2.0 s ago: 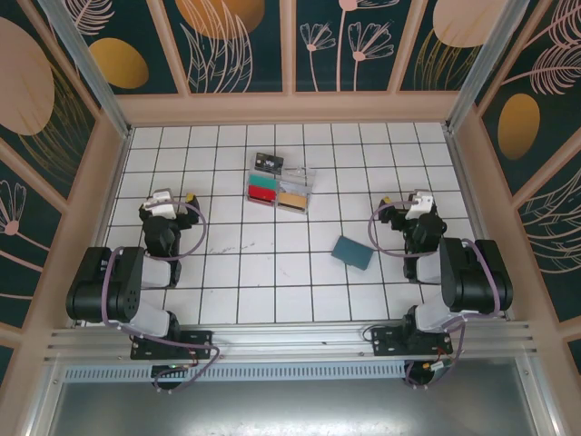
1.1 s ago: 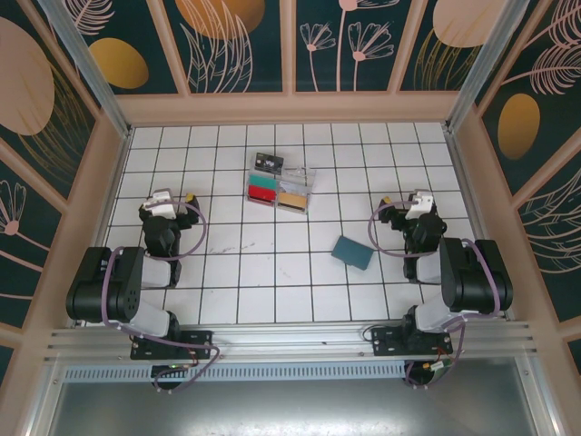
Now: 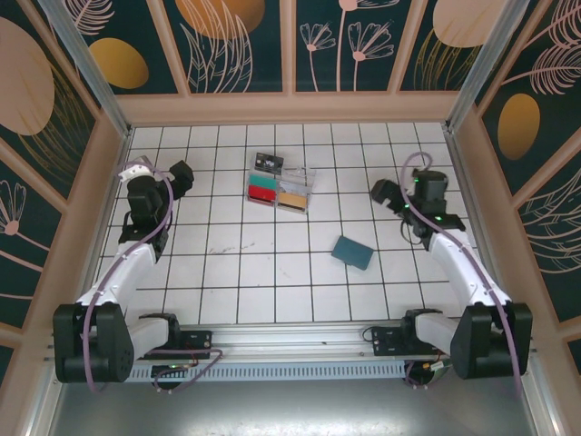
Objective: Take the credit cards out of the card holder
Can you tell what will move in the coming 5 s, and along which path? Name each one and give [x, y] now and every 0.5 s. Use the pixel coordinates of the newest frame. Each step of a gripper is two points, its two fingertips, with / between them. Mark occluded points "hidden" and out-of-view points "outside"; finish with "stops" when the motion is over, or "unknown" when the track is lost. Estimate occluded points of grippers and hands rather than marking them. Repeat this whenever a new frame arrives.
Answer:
blue card holder wallet: [352, 253] [351, 253] [347, 252] [312, 233] [312, 233] [310, 233] [307, 233] [305, 232] [301, 231] [299, 231] [280, 216]
robot's left gripper: [154, 181]/[180, 165] [162, 182]/[188, 167] [168, 182]/[192, 169] [197, 199]/[217, 185] [262, 221]/[277, 210] [287, 240]/[299, 228] [291, 238]/[302, 228] [289, 238]/[298, 229] [288, 239]/[298, 230] [291, 237]/[296, 231] [274, 222]/[278, 220]
robot's right gripper: [378, 189]/[404, 204] [343, 233]/[368, 242] [332, 248]/[357, 257] [306, 224]/[328, 231] [325, 214]/[341, 219] [321, 224]/[334, 228] [312, 237]/[322, 240] [319, 222]/[329, 226] [309, 227]/[317, 230] [306, 234]/[314, 237] [320, 202]/[336, 207]

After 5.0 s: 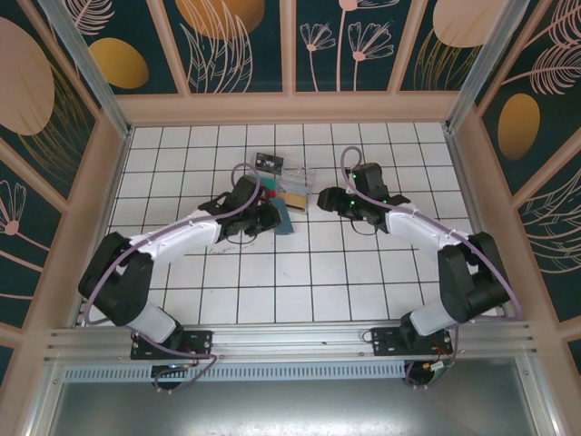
blue card holder wallet: [280, 216] [259, 234] [258, 238] [261, 237] [263, 237] [274, 241] [279, 243] stops
robot's left gripper: [273, 221]/[277, 220] [239, 234]/[243, 234] [260, 233]/[280, 234] [227, 228]/[250, 219] [245, 236]/[252, 233] [263, 245]/[267, 243] [263, 245]/[267, 243] [260, 240]/[264, 237] stops
robot's right gripper: [321, 201]/[336, 207] [337, 201]/[353, 208] [343, 202]/[357, 209] [301, 212]/[316, 215] [282, 218]/[295, 219] [284, 225]/[297, 226] [275, 235]/[288, 233] [274, 240]/[290, 237] [279, 239]/[287, 237] [287, 237]/[294, 237] [296, 234]/[304, 235]

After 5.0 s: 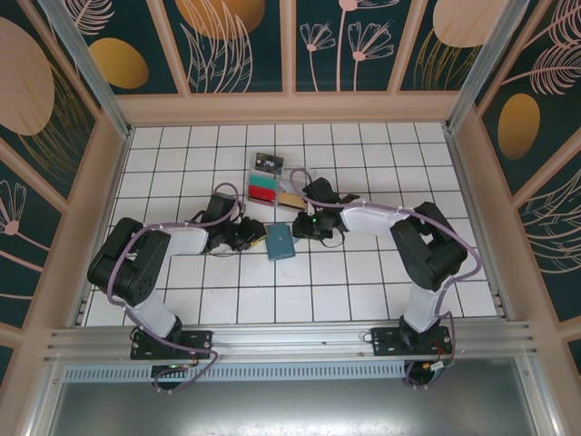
blue card holder wallet: [280, 242] [281, 240] [278, 236] [288, 233] [295, 234] stops
robot's left gripper: [261, 238]/[266, 234] [253, 234]/[265, 224] [234, 227]/[253, 209] [248, 226]/[264, 213] [267, 225]/[277, 217] [270, 227]/[276, 223] [276, 227]/[283, 223] [275, 234]/[284, 228] [285, 232]/[294, 227] [298, 229]/[307, 223] [310, 229]/[318, 224]
robot's right gripper: [296, 234]/[304, 235] [297, 232]/[298, 232] [284, 219]/[284, 219] [319, 227]/[320, 227] [326, 234]/[327, 234] [327, 236]/[328, 236] [326, 235]/[327, 235] [326, 235]/[327, 235] [326, 236]/[327, 236] [326, 235]/[329, 235] [331, 217]/[341, 221]

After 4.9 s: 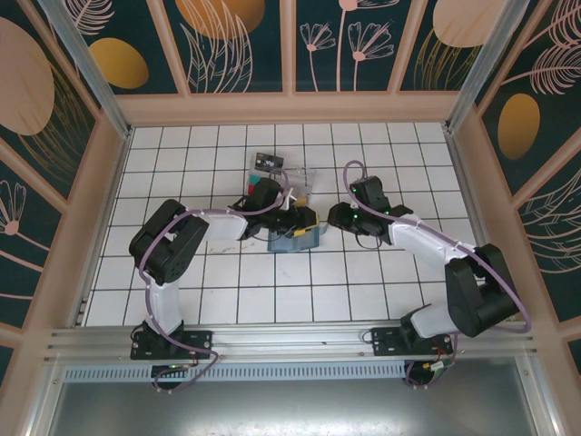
robot's left gripper: [310, 228]/[318, 223] [306, 230]/[309, 229] [303, 232]/[304, 232] [287, 226]/[295, 222] [273, 235]/[284, 231] [283, 235]/[290, 232] [298, 226]/[305, 222] [308, 229]/[312, 226] [285, 220]/[288, 218] [275, 227]/[279, 225] [276, 233]/[279, 232]
robot's right gripper: [332, 218]/[342, 221] [331, 216]/[339, 219] [312, 230]/[313, 230] [314, 236]/[315, 236] [314, 236]/[315, 236] [314, 236]/[315, 236] [319, 236]/[319, 236] [327, 218]/[329, 219] [302, 218]/[304, 219] [292, 224]/[297, 226] [294, 231]/[299, 232]

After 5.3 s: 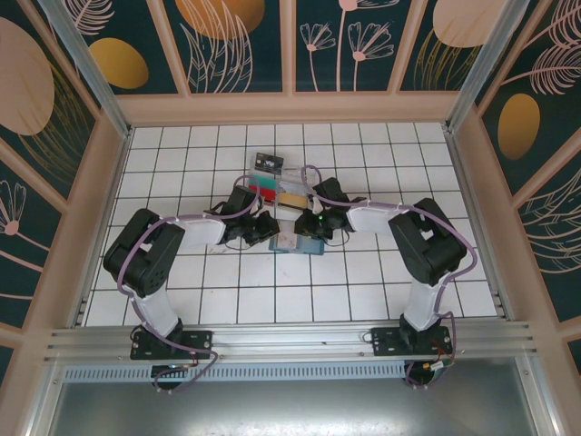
pale pink credit card: [287, 235] [287, 235] [292, 236] [292, 237] [291, 236] [291, 235] [302, 234] [304, 234] [303, 233] [299, 231] [298, 229]
robot's left gripper: [276, 233]/[278, 232] [276, 233]/[278, 232] [276, 233]/[278, 232] [276, 233]/[278, 232] [276, 233]/[278, 232] [276, 233]/[278, 232] [276, 229]/[282, 226] [285, 220]/[292, 217] [293, 233]/[297, 231] [293, 234]/[296, 232] [285, 223]/[289, 221]
robot's right gripper: [296, 232]/[300, 234] [296, 233]/[297, 234] [302, 235]/[303, 235] [301, 235]/[305, 237] [297, 234]/[301, 237] [299, 235]/[299, 235] [313, 233]/[313, 233] [313, 232]/[314, 232] [310, 230]/[310, 230] [299, 227]/[302, 229] [304, 226]/[305, 226]

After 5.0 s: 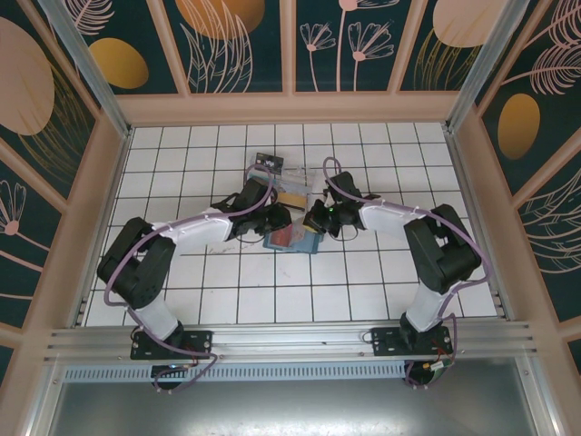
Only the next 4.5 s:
pale pink credit card: [298, 229] [300, 221] [318, 203] [320, 180] [299, 173] [292, 180] [292, 185] [294, 186] stops
robot's left gripper: [285, 222]/[289, 221] [277, 219]/[287, 216] [252, 211]/[273, 202] [240, 208]/[266, 197] [232, 216]/[257, 203] [227, 219]/[251, 204] [228, 220]/[252, 205] [229, 223]/[253, 208] stops
robot's right gripper: [304, 226]/[305, 226] [308, 214]/[308, 214] [326, 197]/[326, 197] [322, 170]/[322, 170] [294, 155]/[294, 155] [291, 174]/[291, 173] [294, 184]/[294, 184] [298, 186]/[298, 185] [298, 187]/[298, 186] [296, 181]/[297, 178]

